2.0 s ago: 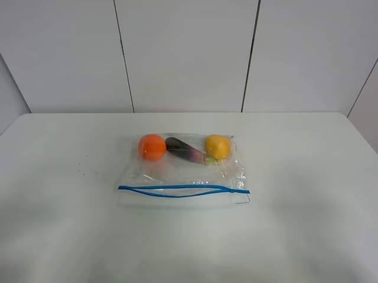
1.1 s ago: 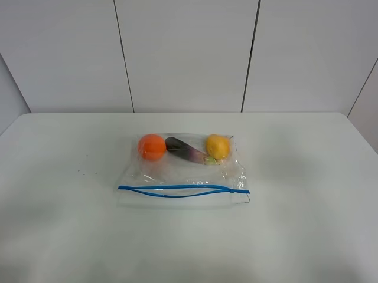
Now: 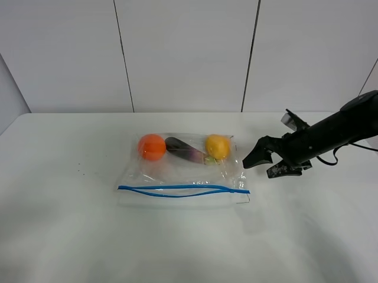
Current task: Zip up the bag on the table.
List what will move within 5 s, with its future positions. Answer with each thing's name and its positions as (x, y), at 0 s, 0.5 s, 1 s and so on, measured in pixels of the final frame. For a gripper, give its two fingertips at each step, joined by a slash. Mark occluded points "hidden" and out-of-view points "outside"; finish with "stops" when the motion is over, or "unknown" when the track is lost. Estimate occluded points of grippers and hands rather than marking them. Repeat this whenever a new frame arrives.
clear zip bag of produce with blue zipper: (184, 166) (184, 166) (184, 166) (184, 166) (184, 166) (184, 166) (183, 165) (181, 158) (183, 150) (184, 144) (184, 143)
right gripper: (244, 167)/(268, 176) (234, 172)/(252, 182) (225, 176)/(239, 186) (224, 177)/(232, 185) (227, 183)/(231, 187) (227, 183)/(230, 187) (228, 184)/(230, 187) (225, 175)/(227, 179) (225, 159)/(226, 163) (225, 147)/(226, 151) (225, 146)/(226, 150)

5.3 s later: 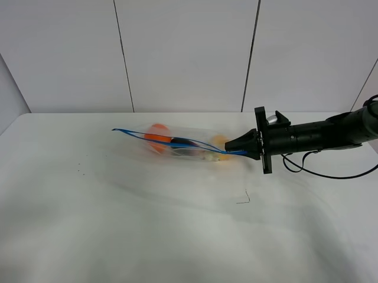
left gripper: outside outside outside outside outside outside (213, 119)/(217, 159) (218, 126)/(225, 164) (220, 139)/(225, 173) (222, 144)/(225, 169) (224, 149)/(226, 165)

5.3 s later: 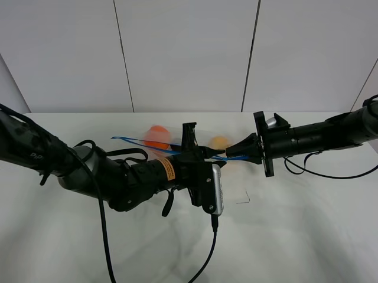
left gripper: (225, 152)/(226, 163) (226, 154)/(226, 160) (226, 154)/(226, 160) (226, 154)/(227, 162) (227, 156)/(227, 163) (217, 151)/(217, 157) (184, 138)/(185, 142) (151, 145)/(152, 150) (127, 144)/(128, 148) (122, 142)/(123, 146) (117, 139)/(121, 150)

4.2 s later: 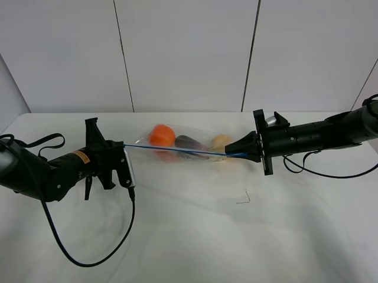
left gripper: (123, 143)/(125, 147) (121, 142)/(122, 146) (114, 137)/(121, 152) (94, 136)/(111, 164) (86, 139)/(104, 158) (89, 132)/(100, 141) (60, 142)/(89, 143) (30, 159)/(67, 159) (0, 180)/(43, 180) (0, 251)/(2, 249) outside

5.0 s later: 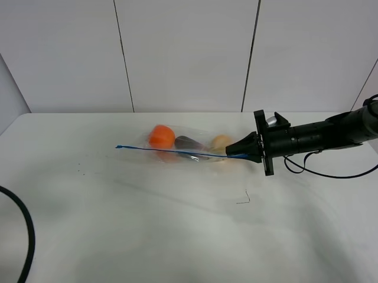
clear zip bag of produce with blue zipper: (185, 145) (185, 145) (185, 145) (186, 150) (187, 154) (188, 159) (188, 166) stops
right gripper: (226, 150)/(226, 154) (226, 150)/(226, 154) (226, 150)/(226, 154) (225, 150)/(231, 162) (225, 151)/(236, 170) (224, 151)/(241, 178) (262, 141)/(294, 151) (298, 126)/(338, 126) (330, 158)/(377, 154) (364, 226)/(377, 225) outside

